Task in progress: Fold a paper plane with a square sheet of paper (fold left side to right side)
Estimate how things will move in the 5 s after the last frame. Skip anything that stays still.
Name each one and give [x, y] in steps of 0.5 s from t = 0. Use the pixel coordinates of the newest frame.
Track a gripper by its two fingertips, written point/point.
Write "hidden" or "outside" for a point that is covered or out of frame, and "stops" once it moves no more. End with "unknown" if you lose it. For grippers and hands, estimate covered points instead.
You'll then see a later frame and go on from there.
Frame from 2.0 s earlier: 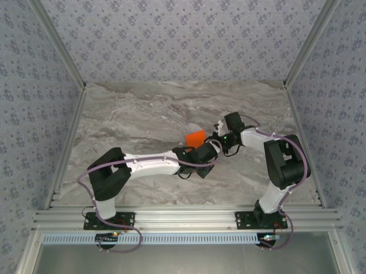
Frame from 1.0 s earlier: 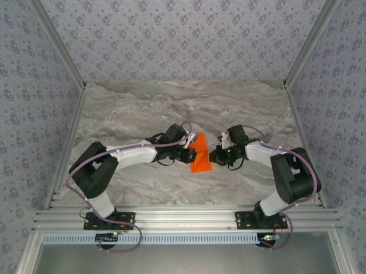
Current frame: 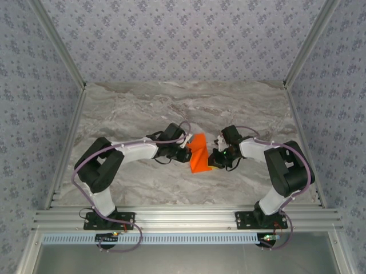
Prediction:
robot's left gripper: [190, 158]/[190, 158] [191, 158]/[191, 158] [190, 158]/[190, 158] [190, 158]/[190, 158] [191, 158]/[191, 158] [191, 158]/[191, 158] [191, 158]/[191, 158] [191, 158]/[191, 158] [191, 158]/[191, 158] [190, 153]/[193, 154] [198, 165]/[200, 166]
robot's right gripper: [208, 166]/[209, 166] [208, 166]/[209, 166] [208, 166]/[209, 166] [208, 166]/[209, 166] [208, 166]/[209, 166] [205, 157]/[205, 157] [196, 153]/[197, 153] [197, 156]/[198, 156] stops

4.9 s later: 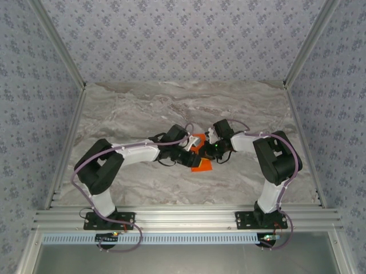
robot's left gripper: [198, 164]/[200, 164] [196, 169]/[198, 170] [194, 170]/[196, 171] [190, 176]/[190, 176] [194, 168]/[196, 168] stops
robot's right gripper: [198, 157]/[199, 157] [199, 157]/[199, 157] [199, 157]/[199, 157] [199, 158]/[199, 158] [199, 158]/[199, 158] [200, 157]/[200, 157] [198, 165]/[198, 165] [200, 163]/[200, 163] [207, 155]/[208, 155] [210, 152]/[210, 152] [203, 153]/[203, 153]

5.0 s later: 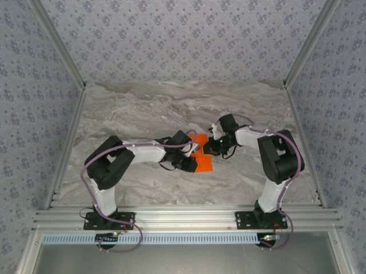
orange paper: [200, 152] [200, 153] [201, 152] [201, 152] [201, 152] [201, 151] [204, 124] [192, 109] [187, 105] [185, 118] [177, 139]
robot's left gripper: [194, 169]/[195, 170] [190, 172]/[191, 173] [181, 166]/[186, 167] [190, 156]/[197, 156] [192, 156]/[193, 156] [187, 154]/[191, 154] [168, 134]/[180, 132] [179, 121]/[185, 120] [182, 116]/[182, 116] [188, 132]/[188, 132] [170, 153]/[170, 153]
robot's right gripper: [203, 153]/[203, 153] [204, 155]/[204, 155] [207, 141]/[211, 142] [212, 150]/[218, 153] [205, 153]/[210, 156] [199, 151]/[201, 152] [205, 126]/[205, 126] [188, 107]/[188, 107] [188, 105]/[188, 106] [222, 107]/[234, 110] [254, 123]/[271, 129]

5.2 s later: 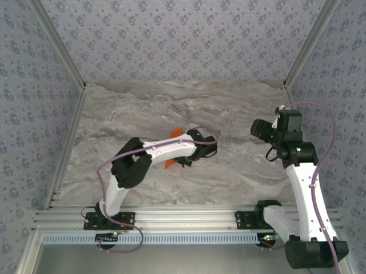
orange paper: [174, 148] [185, 153] [189, 153] [189, 153] [189, 153] [189, 153] [189, 153] [190, 152] stops
robot's left gripper: [173, 155]/[173, 156] [186, 161]/[192, 164] [193, 154]/[206, 157] [167, 152]/[178, 148] [173, 153]/[183, 149] [173, 157]/[183, 153] [178, 156]/[186, 153] [181, 157]/[185, 154] [183, 155]/[183, 155] stops
robot's right gripper: [256, 125]/[273, 132] [256, 129]/[272, 135] [244, 132]/[255, 136] [202, 139]/[207, 140] [189, 136]/[193, 137] [191, 139]/[195, 139] [191, 139]/[195, 139] [191, 139]/[195, 139] [192, 138]/[200, 139] [192, 170]/[203, 160] [186, 177]/[197, 163]

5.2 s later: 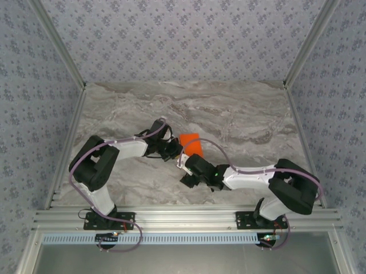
robot's left gripper: [184, 154]/[184, 154] [184, 154]/[184, 154] [177, 154]/[182, 150] [179, 140]/[181, 139] [191, 140]/[192, 139] [191, 145]/[191, 144] [191, 145]/[191, 145] [191, 145]/[191, 144] [191, 145]/[191, 144] [190, 144]/[192, 143] [183, 135]/[184, 135]
robot's right gripper: [184, 176]/[193, 162] [185, 168]/[186, 165] [187, 167]/[187, 167] [185, 167]/[185, 167] [185, 166]/[185, 166] [188, 160]/[188, 160] [194, 155]/[194, 155] stops

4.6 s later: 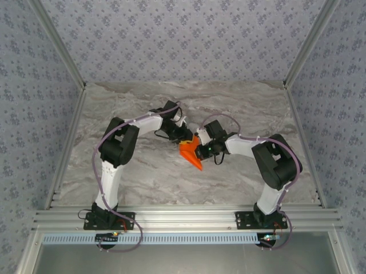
robot's left gripper: [189, 143]/[192, 141] [182, 138]/[183, 137] [192, 147]/[192, 147] [187, 156]/[188, 156] stops
robot's right gripper: [196, 155]/[196, 155] [196, 155]/[196, 155] [195, 155]/[195, 155] [195, 155]/[195, 155] [194, 154]/[196, 153] [194, 154]/[197, 154] [191, 164]/[194, 164] [192, 168]/[195, 168] [196, 172]/[197, 172] [201, 174]/[201, 174] [197, 169]/[197, 169]

